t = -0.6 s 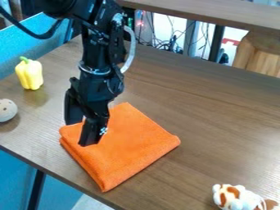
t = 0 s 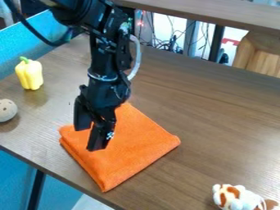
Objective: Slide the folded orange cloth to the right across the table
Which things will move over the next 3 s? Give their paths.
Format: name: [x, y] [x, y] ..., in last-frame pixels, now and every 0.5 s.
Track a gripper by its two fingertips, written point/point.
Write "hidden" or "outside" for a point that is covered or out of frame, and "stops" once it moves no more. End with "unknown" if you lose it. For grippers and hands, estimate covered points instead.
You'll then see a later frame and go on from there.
folded orange cloth: [119, 145] [135, 138] [151, 131] [167, 124] [193, 114] [189, 116] [187, 118]
black robot gripper: [82, 129]/[95, 149] [104, 125]/[119, 143] [126, 121]/[143, 137] [148, 117]/[166, 131] [175, 108]/[192, 122] [157, 100]/[178, 113] [146, 96]/[169, 107]

